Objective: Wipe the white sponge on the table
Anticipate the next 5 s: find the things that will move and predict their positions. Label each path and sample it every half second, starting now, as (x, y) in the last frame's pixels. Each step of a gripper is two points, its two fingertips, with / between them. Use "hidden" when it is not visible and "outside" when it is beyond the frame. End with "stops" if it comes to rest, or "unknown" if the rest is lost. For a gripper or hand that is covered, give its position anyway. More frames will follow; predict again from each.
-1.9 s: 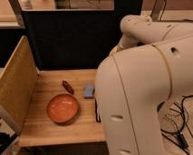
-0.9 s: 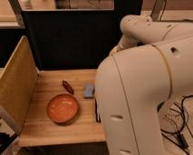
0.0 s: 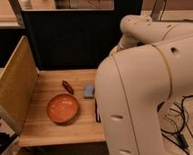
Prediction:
robot's right gripper: (111, 59)/(131, 63) (105, 57)/(125, 63) (92, 64)/(111, 68) (86, 70)/(105, 72) (86, 71)/(105, 72) (86, 82)/(105, 84) (81, 89)/(99, 91) (77, 92)/(95, 93) (80, 92)/(97, 93) (81, 89)/(98, 92) (80, 88)/(97, 90)

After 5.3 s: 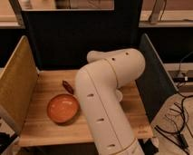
robot's right gripper: (80, 87)/(96, 88) (81, 86)/(98, 88) (80, 86)/(97, 88) (79, 89)/(96, 91) (83, 90)/(92, 91) (88, 89)/(89, 90) (93, 91)/(94, 91) (94, 90)/(95, 90) (92, 86)/(93, 86) (84, 87)/(85, 87) (85, 95)/(86, 95)

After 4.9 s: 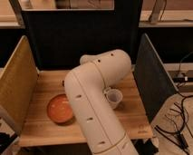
robot's right gripper: (85, 93)/(86, 94) (91, 94)/(92, 94) (98, 90)/(99, 91) (92, 87)/(93, 87) (85, 88)/(86, 88) (85, 94)/(86, 94) (92, 95)/(93, 95) (95, 91)/(96, 91) (88, 86)/(89, 86) (82, 89)/(83, 89) (88, 93)/(89, 93)

